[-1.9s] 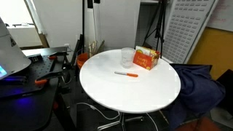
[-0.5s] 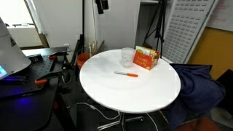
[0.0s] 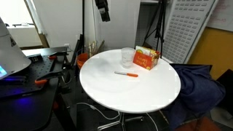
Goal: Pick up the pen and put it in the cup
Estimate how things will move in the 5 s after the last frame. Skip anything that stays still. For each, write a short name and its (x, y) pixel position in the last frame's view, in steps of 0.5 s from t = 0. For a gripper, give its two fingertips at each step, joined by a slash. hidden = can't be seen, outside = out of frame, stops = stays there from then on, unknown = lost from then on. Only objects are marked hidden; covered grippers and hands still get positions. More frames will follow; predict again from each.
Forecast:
gripper: (107, 21)/(108, 21) (105, 30)/(112, 29) (103, 35)/(113, 34) (105, 35)/(115, 34) (107, 46)/(118, 41) (109, 57)/(119, 49) (117, 67)/(125, 58) (118, 76)/(124, 66) (117, 76)/(123, 66) (119, 76)/(125, 66) (119, 77)/(125, 68)

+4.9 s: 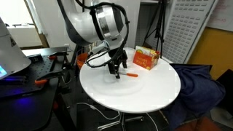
gripper: (118, 77)/(125, 68) (121, 75)/(126, 66) (123, 75)/(129, 66) (124, 76)/(130, 68) (123, 78)/(129, 70) (123, 77)/(128, 69) (122, 78)/(128, 70) (122, 80)/(127, 72) (122, 80)/(127, 74) (124, 79)/(126, 76) (125, 78)/(126, 77)

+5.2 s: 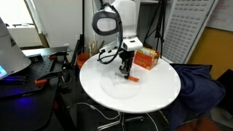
gray pen with orange cap: (127, 77) (131, 69) (135, 61) (138, 53) (139, 45) (140, 39) (141, 37) (141, 36) (141, 34) (140, 32) (139, 29)
gripper: (126, 78)/(127, 77) (131, 74)/(132, 73) (134, 67)/(135, 66) (139, 52)/(139, 52) (139, 43)/(139, 43) (140, 40)/(141, 40) (141, 38)/(141, 38) (141, 38)/(141, 38) (141, 35)/(141, 35) (140, 33)/(140, 33) (138, 30)/(138, 30)

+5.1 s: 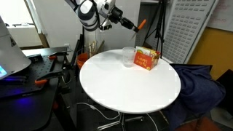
gray pen with orange cap: (139, 29) (139, 34) (139, 34) (135, 42) (131, 51) (127, 56) stops
gripper: (138, 30)/(138, 30) (139, 35)/(139, 35) (139, 35)/(139, 35) (139, 34)/(139, 34) (139, 34)/(139, 33) (137, 33)/(137, 32) (138, 36)/(140, 33) (138, 35)/(140, 32) (136, 35)/(137, 31) (131, 36)/(132, 32) (127, 36)/(127, 32)

